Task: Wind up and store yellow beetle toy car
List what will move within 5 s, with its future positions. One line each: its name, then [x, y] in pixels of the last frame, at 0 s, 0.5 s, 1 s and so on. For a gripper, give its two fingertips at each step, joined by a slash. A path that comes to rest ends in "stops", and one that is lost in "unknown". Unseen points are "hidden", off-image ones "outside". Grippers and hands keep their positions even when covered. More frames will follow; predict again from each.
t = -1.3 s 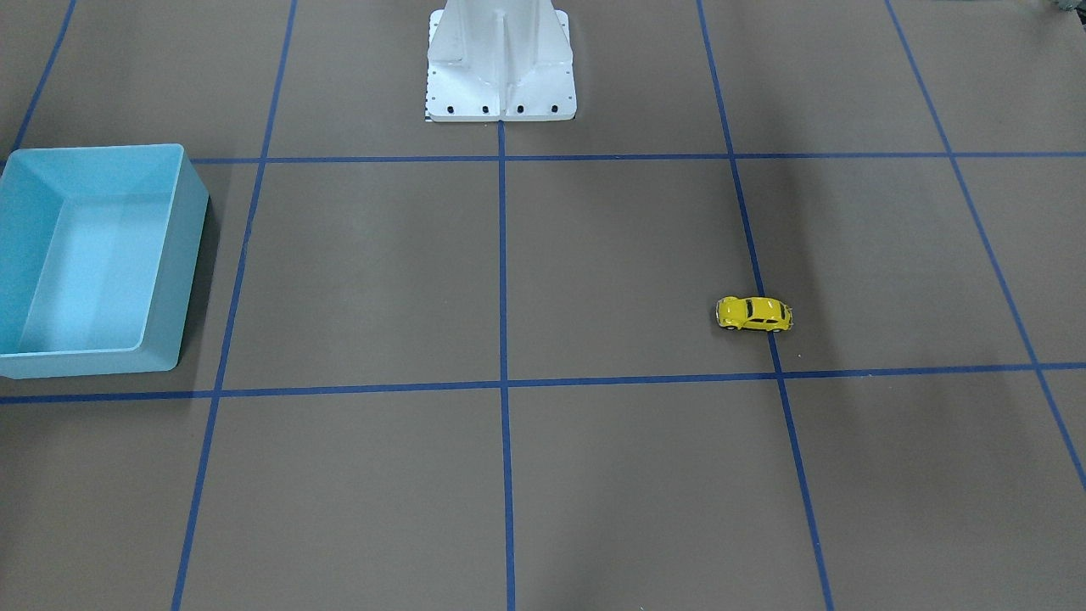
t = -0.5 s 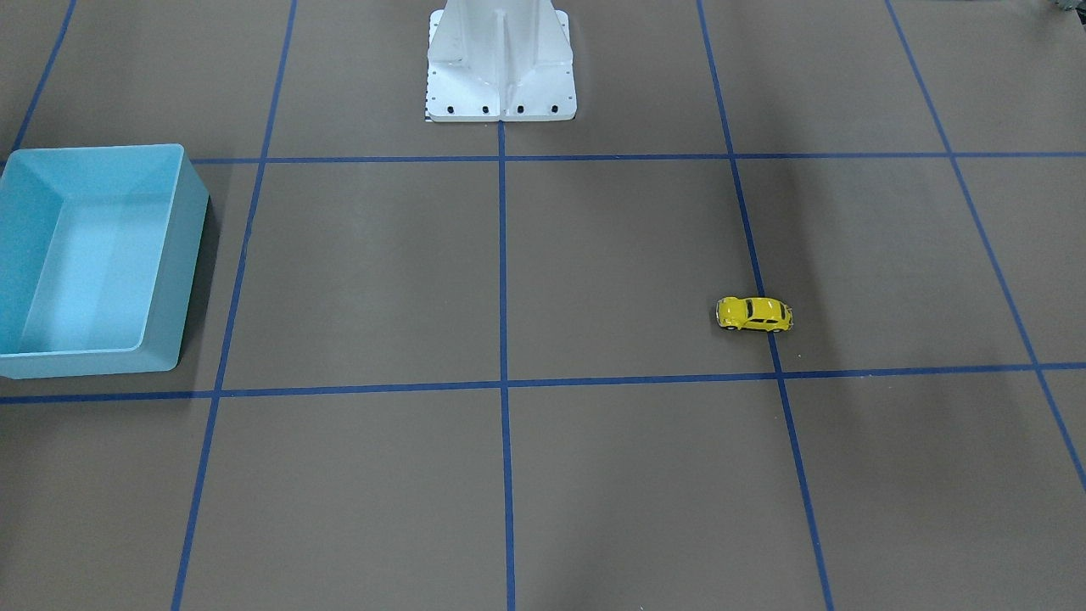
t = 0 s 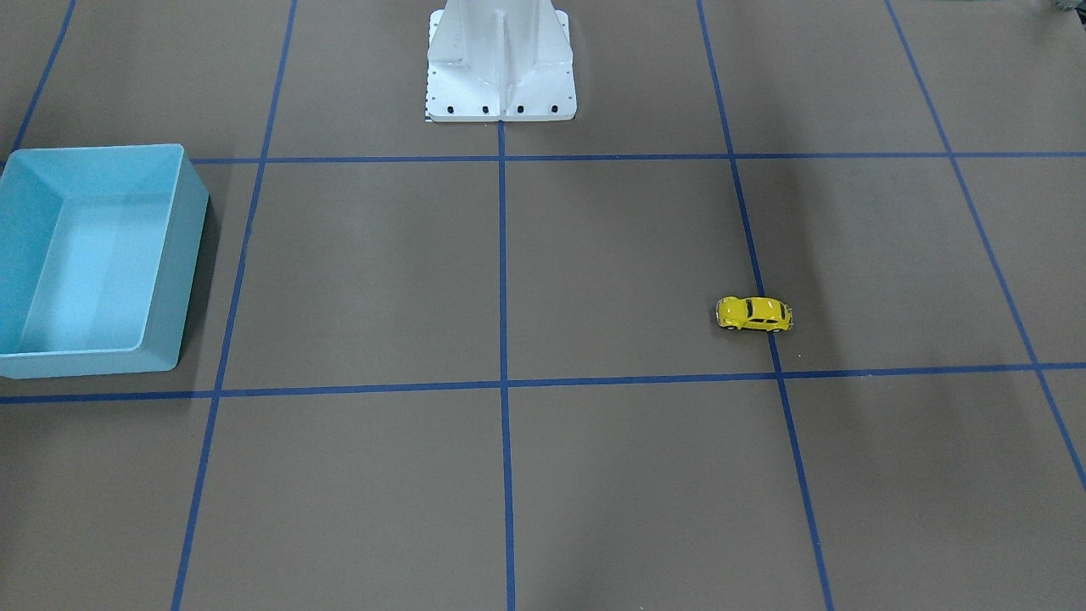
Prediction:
robot's left gripper: outside outside outside outside outside [1076, 226]/[1004, 211] [926, 234]/[860, 203] [805, 243]/[755, 201] [782, 270]/[746, 222] [768, 303]/[744, 252] [768, 319]/[751, 266]

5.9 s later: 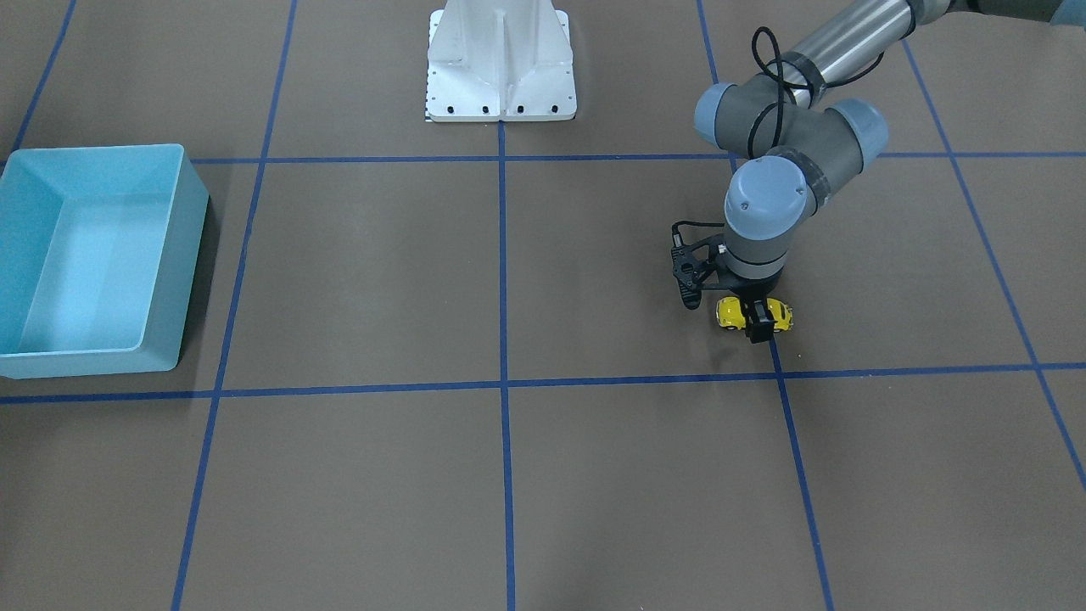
robot's left gripper: [750, 334]/[735, 283] [747, 332]/[733, 281] [752, 334]/[739, 287] [752, 334]/[740, 292] [746, 325]/[742, 309] [759, 330]/[759, 330] [754, 336]/[754, 336] [755, 334]/[755, 334] [754, 332]/[754, 332] [755, 329]/[755, 329] [762, 327]/[762, 327]

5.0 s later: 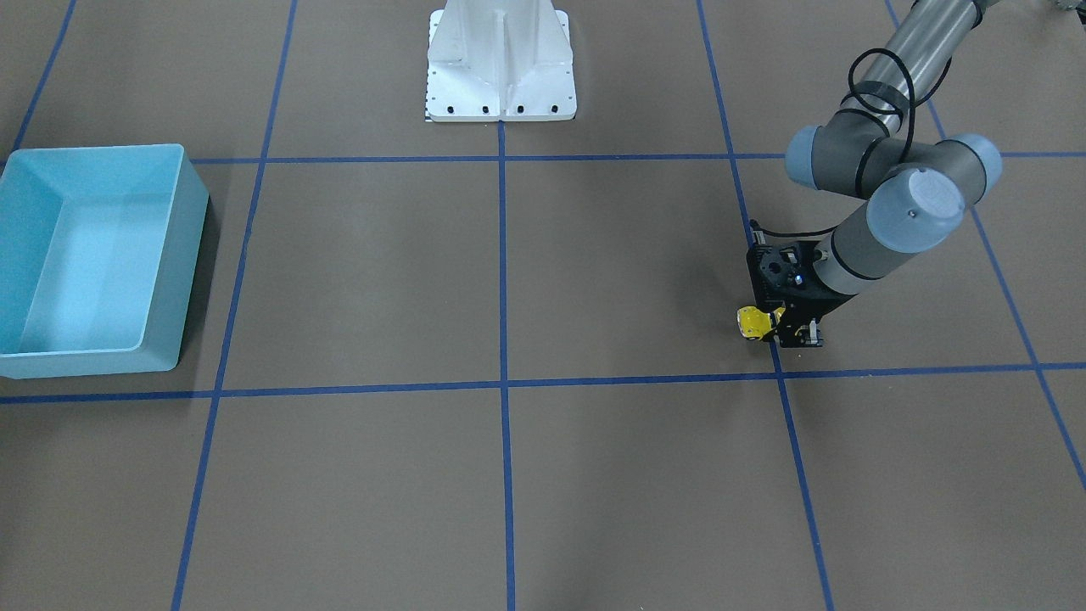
yellow beetle toy car: [774, 321] [785, 321] [803, 321] [822, 320] [842, 319] [861, 318] [852, 317] [744, 322] [563, 332] [446, 338] [366, 343]
robot's left gripper: [762, 327]/[762, 327] [773, 323]/[773, 323] [793, 324]/[793, 324] [808, 325]/[808, 325] [829, 329]/[829, 328] [853, 326]/[853, 326] [870, 329]/[865, 308] [891, 341]/[877, 288] [893, 340]/[878, 287] [898, 339]/[873, 285] [943, 339]/[895, 295]

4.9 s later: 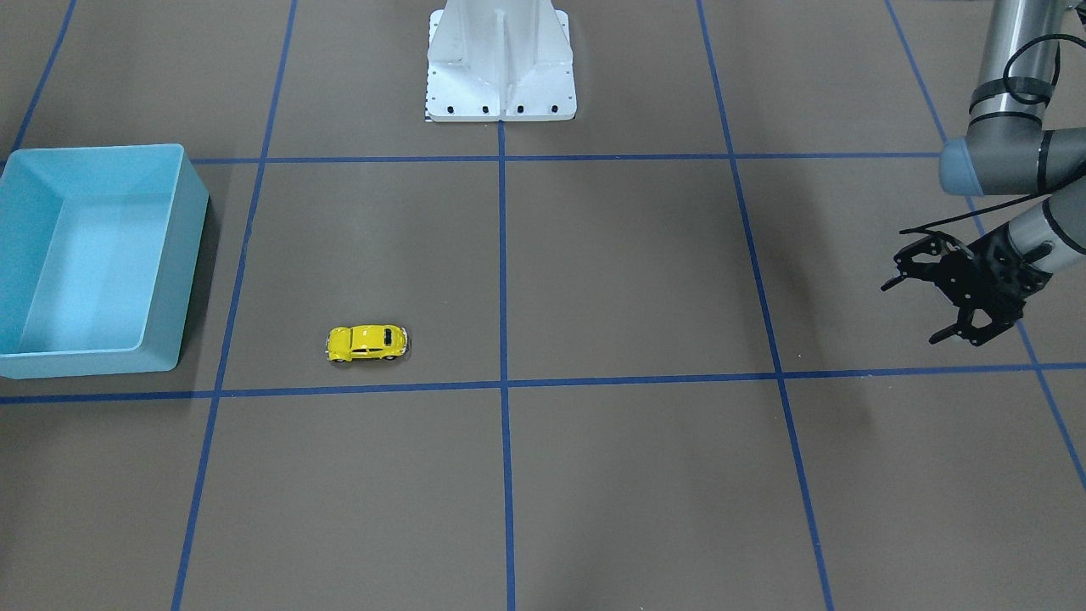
robot's left gripper: [924, 339]/[882, 290] [998, 336]/[942, 304] outside/[1031, 303] outside outside outside stops
robot's right gripper: outside outside outside outside [142, 329]/[67, 386] [237, 297]/[185, 353] [316, 271]/[282, 326] [341, 274]/[314, 326] [347, 305]/[322, 358] [353, 308]/[330, 361] [360, 320]/[341, 373]

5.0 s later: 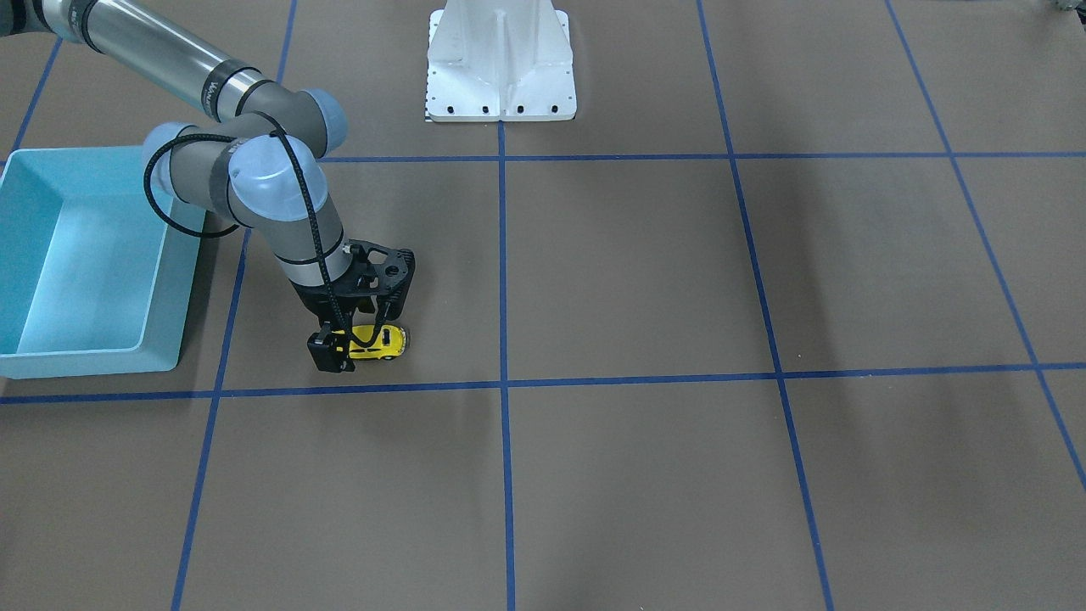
yellow beetle toy car: [365, 343] [366, 344] [357, 339] [271, 293] [184, 247] [110, 210] [108, 232] [106, 253] [101, 265] [91, 266] [87, 266]
robot's right gripper: [360, 319]/[341, 373] [357, 334]/[342, 387] [364, 336]/[353, 375] [332, 317]/[321, 347] [195, 237]/[178, 267] [104, 209]/[89, 238] [88, 242]/[75, 270] [88, 250]/[76, 278] [95, 237]/[73, 289] [24, 227]/outside outside

